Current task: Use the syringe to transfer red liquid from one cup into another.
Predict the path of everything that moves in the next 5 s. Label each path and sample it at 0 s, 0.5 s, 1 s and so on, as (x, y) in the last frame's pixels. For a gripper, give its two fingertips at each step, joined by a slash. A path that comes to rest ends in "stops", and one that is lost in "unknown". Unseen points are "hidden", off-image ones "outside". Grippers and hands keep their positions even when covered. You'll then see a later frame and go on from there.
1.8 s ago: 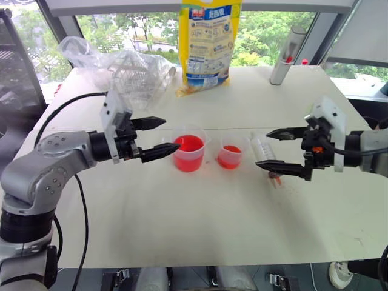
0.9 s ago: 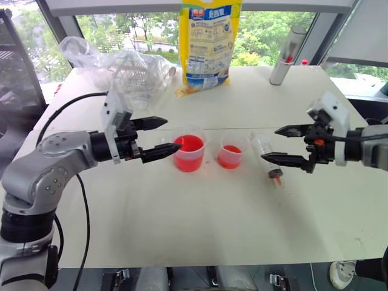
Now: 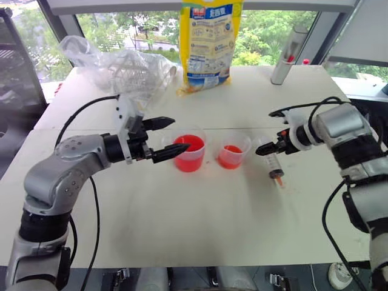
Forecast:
clear plastic syringe: (268, 155) (268, 155) (264, 117) (233, 72) (192, 93) (186, 108) (181, 124) (181, 123) (182, 122) (183, 121) (181, 125)
left gripper: (176, 121)/(190, 145) (174, 120)/(189, 144) (169, 110)/(185, 134) (160, 89)/(177, 114) (158, 79)/(174, 105) (167, 81)/(182, 104) (176, 83)/(190, 102) (185, 92)/(189, 96) (187, 89)/(190, 93) (184, 81)/(189, 88) (175, 68)/(186, 83)
right gripper: (277, 144)/(255, 152) (273, 146)/(256, 154) (267, 110)/(252, 120) (235, 67)/(219, 78) (195, 88)/(180, 98) (189, 104)/(175, 115) (184, 120)/(171, 131) (184, 119)/(171, 130) (185, 117)/(172, 128) (186, 118)/(173, 130) (184, 122)/(172, 134)

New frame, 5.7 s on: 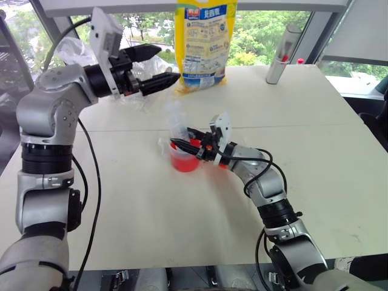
clear plastic syringe: (179, 130) (182, 113) (201, 84) (241, 75) (242, 103) (243, 104) (244, 105) (243, 108) (241, 111) (248, 103) (261, 87)
left gripper: (162, 49)/(181, 75) (148, 50)/(168, 73) (148, 54)/(168, 76) (188, 46)/(205, 70) (235, 42)/(248, 65) (250, 60)/(257, 71) (251, 66)/(255, 71) (251, 72)/(254, 76) (246, 76)/(251, 82) (236, 67)/(245, 82) (206, 72)/(222, 94)
right gripper: (182, 127)/(170, 139) (186, 111)/(172, 122) (204, 83)/(187, 95) (242, 77)/(224, 87) (245, 103)/(228, 111) (246, 104)/(229, 112) (245, 105)/(229, 113) (245, 106)/(228, 114) (244, 105)/(228, 113) (250, 97)/(233, 106) (264, 80)/(246, 87)

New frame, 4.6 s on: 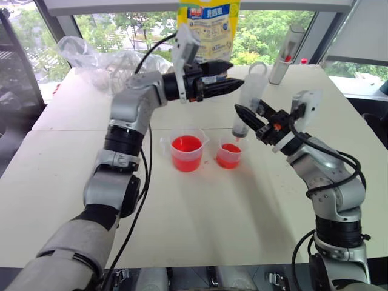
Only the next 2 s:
clear plastic syringe: (249, 101) (265, 82) (278, 94) (279, 153) (279, 153)
left gripper: (233, 65)/(244, 82) (201, 77)/(215, 99) (181, 93)/(195, 116) (175, 98)/(191, 121) (175, 109)/(190, 133)
right gripper: (252, 96)/(235, 105) (268, 76)/(251, 82) (282, 85)/(264, 90) (284, 143)/(267, 149) (287, 140)/(263, 147)

